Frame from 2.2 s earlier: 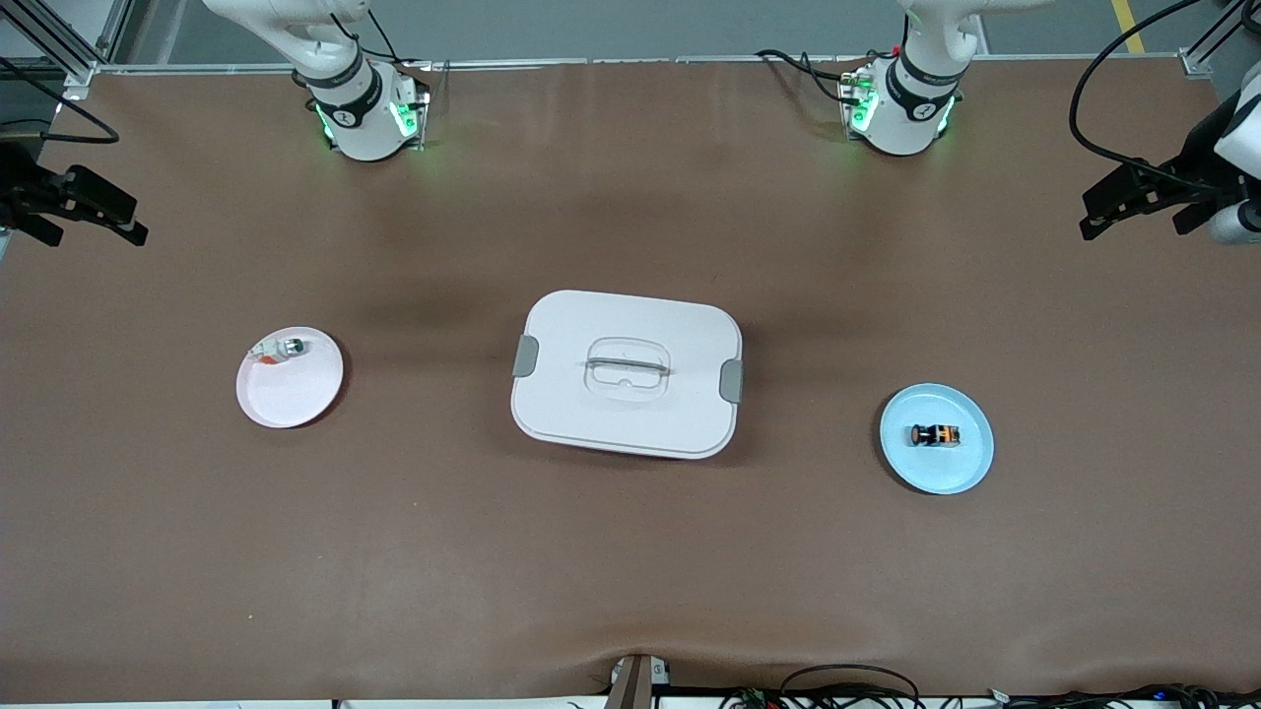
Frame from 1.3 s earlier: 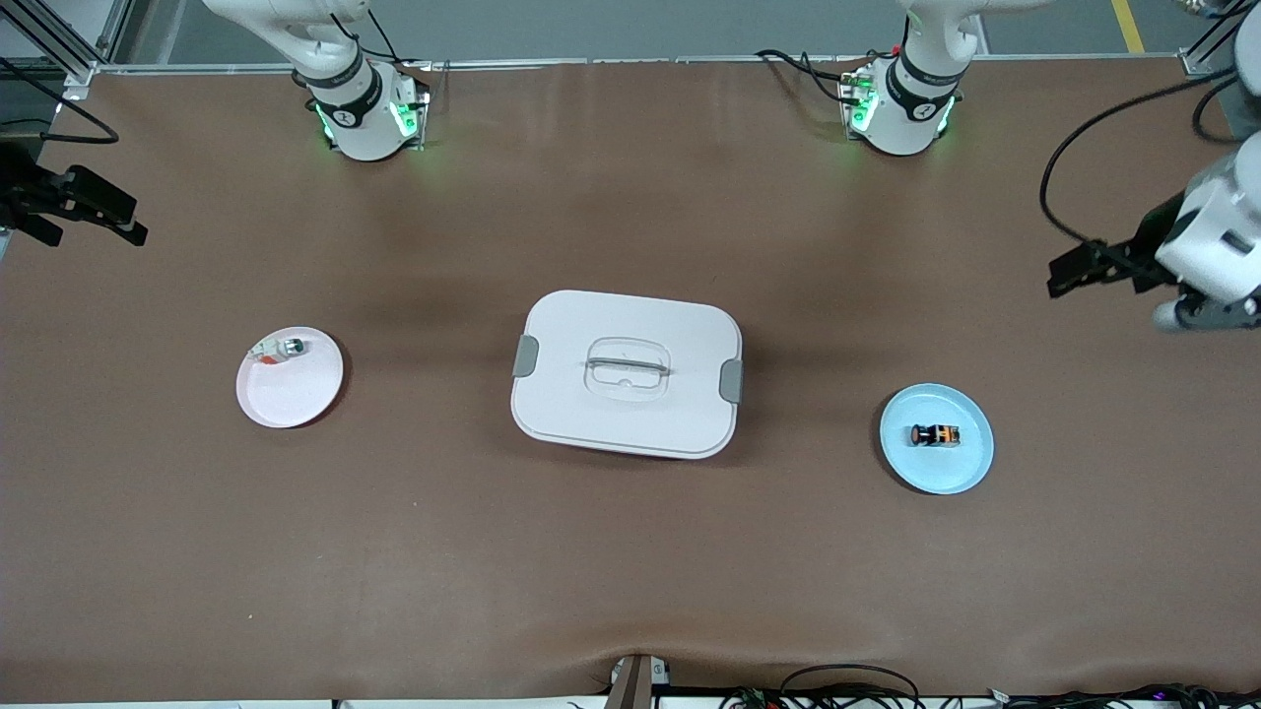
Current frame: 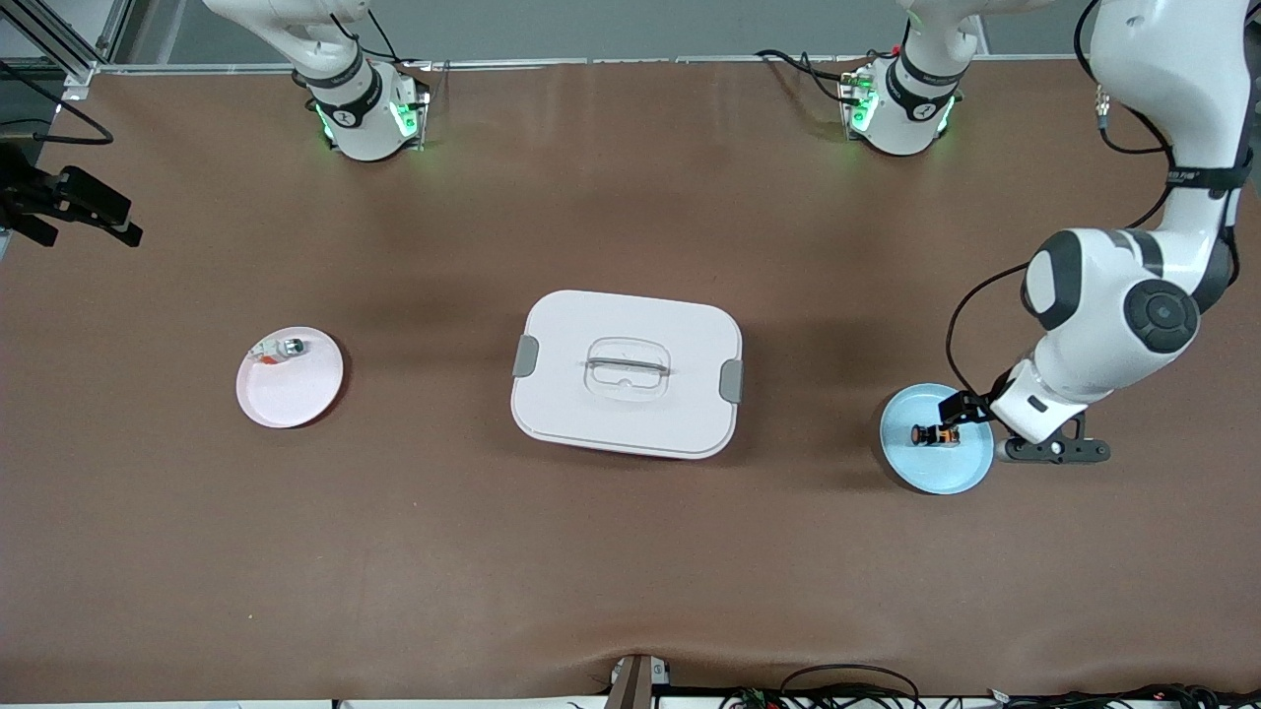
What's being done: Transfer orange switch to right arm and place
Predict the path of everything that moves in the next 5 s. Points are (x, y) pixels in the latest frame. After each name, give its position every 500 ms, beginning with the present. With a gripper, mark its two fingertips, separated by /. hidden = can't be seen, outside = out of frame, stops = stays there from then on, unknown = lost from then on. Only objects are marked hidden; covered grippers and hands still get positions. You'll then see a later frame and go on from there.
orange and black switch: (936, 435) (936, 435) (936, 435) (936, 435) (936, 435) (936, 435) (935, 435) (941, 430) (953, 421) (965, 406) (968, 391)
robot's left gripper: (948, 425)/(1006, 427) (929, 432)/(985, 435) (918, 438)/(971, 442) (910, 437)/(961, 442) (909, 438)/(955, 443) (912, 440)/(951, 444) (912, 442)/(951, 446) (918, 438)/(958, 443) (935, 428)/(979, 434) (948, 419)/(994, 425) (954, 398)/(1003, 405)

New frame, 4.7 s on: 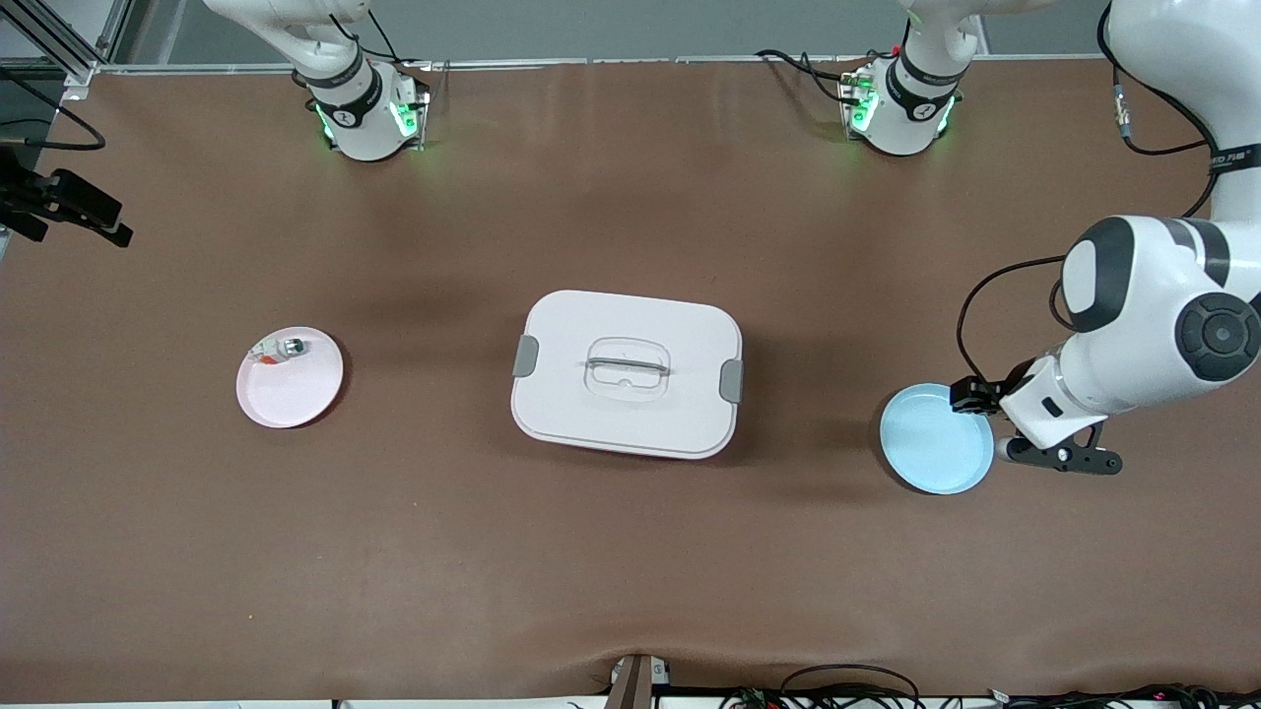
orange and black switch: (971, 398) (966, 386) (932, 372) (848, 348) (763, 328) (669, 329) (596, 321) (554, 316) (528, 317) stops
robot's left gripper: (956, 407)/(1004, 414) (951, 395)/(999, 401) (914, 382)/(961, 384) (834, 357)/(880, 349) (751, 333)/(794, 315) (652, 351)/(681, 316) (584, 335)/(606, 293) (546, 338)/(561, 293) (518, 345)/(531, 302) stops
robot's right gripper: (47, 234)/(125, 239) (45, 234)/(124, 239) (72, 258)/(147, 263) (98, 286)/(169, 290) (108, 293)/(177, 297) (174, 298)/(232, 297) (284, 320)/(322, 315) (353, 301)/(382, 289) (426, 293)/(464, 273) (466, 309)/(499, 289) (483, 323)/(517, 305)

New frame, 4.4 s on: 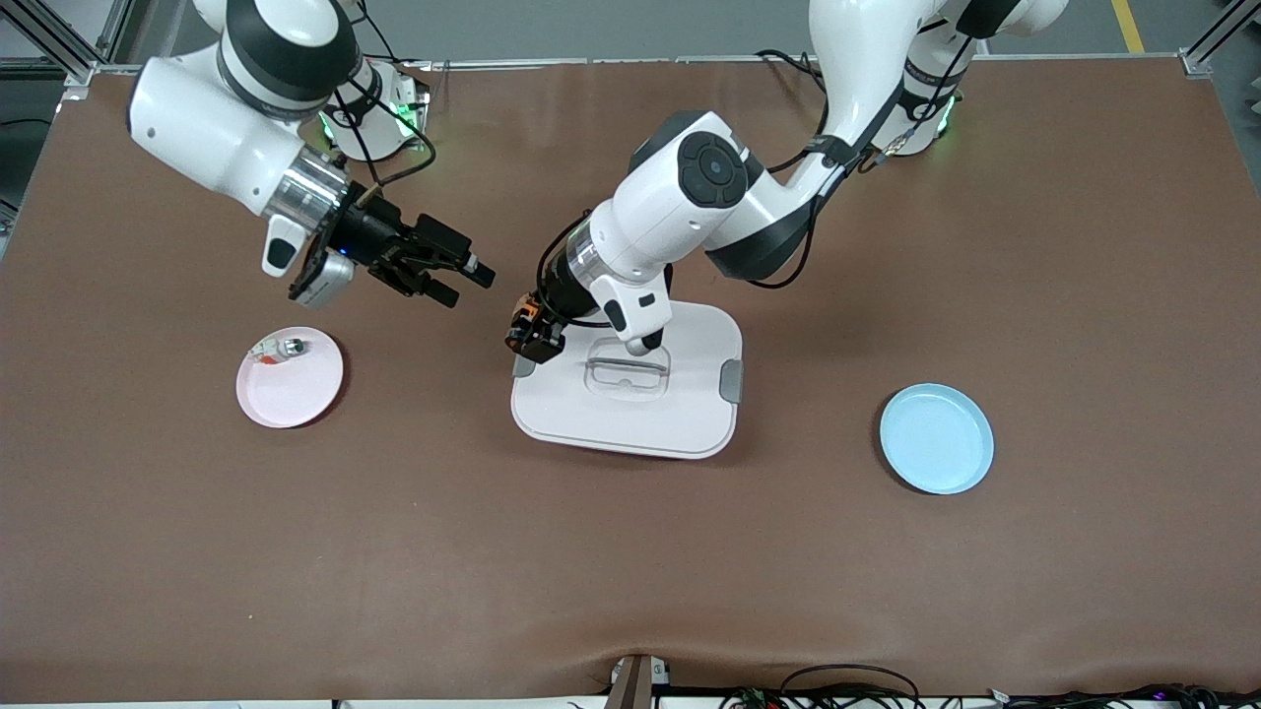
orange and black switch: (524, 323) (524, 325) (524, 327) (524, 330) (522, 336) (519, 343) (507, 349) (463, 355) (380, 360) (313, 364) (294, 368)
robot's left gripper: (517, 349)/(530, 306) (517, 350)/(528, 306) (517, 355)/(528, 310) (516, 356)/(527, 311) (517, 359)/(528, 314) (518, 365)/(531, 309) (550, 391)/(560, 329) (682, 437)/(693, 369) (789, 435)/(818, 375) (862, 432)/(913, 387) (928, 400)/(994, 363)
robot's right gripper: (459, 301)/(493, 282) (476, 320)/(510, 303) (498, 327)/(533, 306) (510, 328)/(546, 306) (530, 326)/(547, 316) (531, 326)/(548, 316) (519, 338)/(537, 323) (455, 351)/(475, 333) (364, 366)/(379, 343) (292, 377)/(302, 353) (274, 383)/(281, 360)

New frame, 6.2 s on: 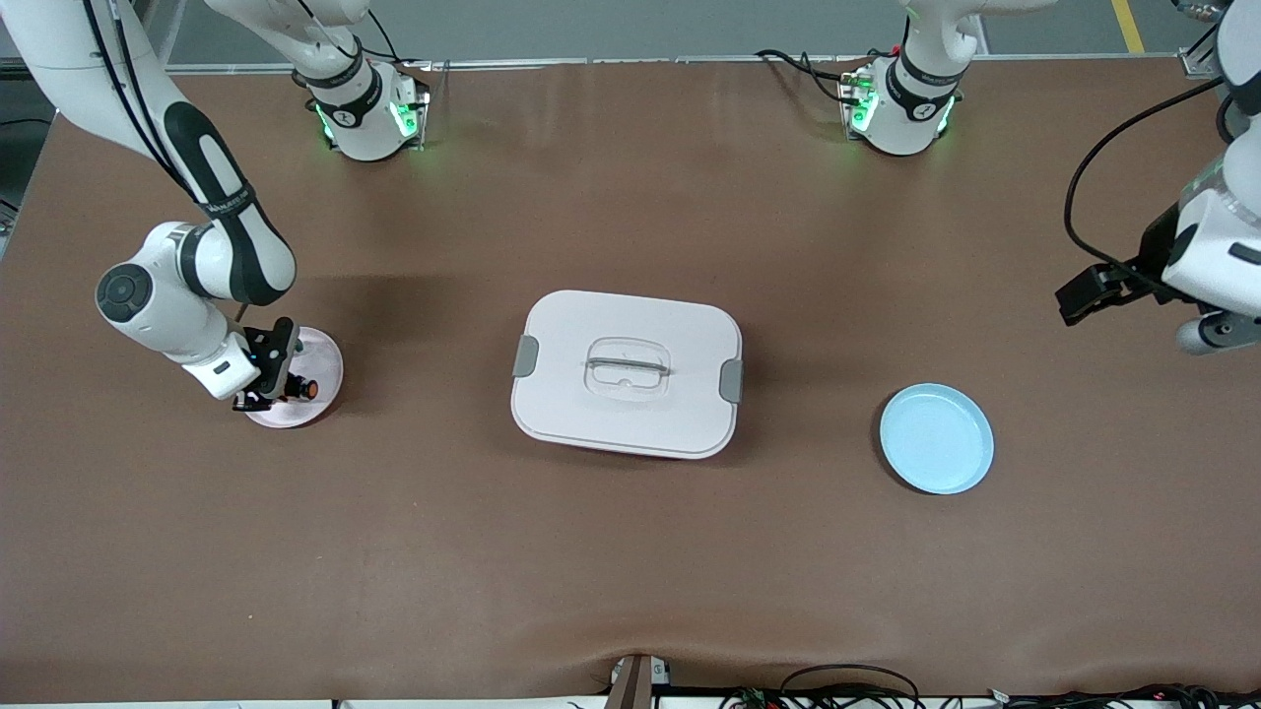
robot's left gripper: (1067, 319)/(1151, 299) (1073, 284)/(1158, 273) (1071, 266)/(1155, 258) (1065, 264)/(1148, 259) (1060, 261)/(1143, 256) (1061, 260)/(1143, 256) (1066, 252)/(1148, 246) (1073, 248)/(1157, 242) stops
robot's right gripper: (279, 399)/(285, 378) (277, 399)/(283, 378) (266, 410)/(279, 367) (249, 405)/(263, 354) (224, 364)/(253, 316) (191, 320)/(235, 280) (193, 279)/(248, 249) (150, 271)/(217, 248) (110, 275)/(184, 254) (65, 273)/(149, 264) (36, 261)/(122, 255)

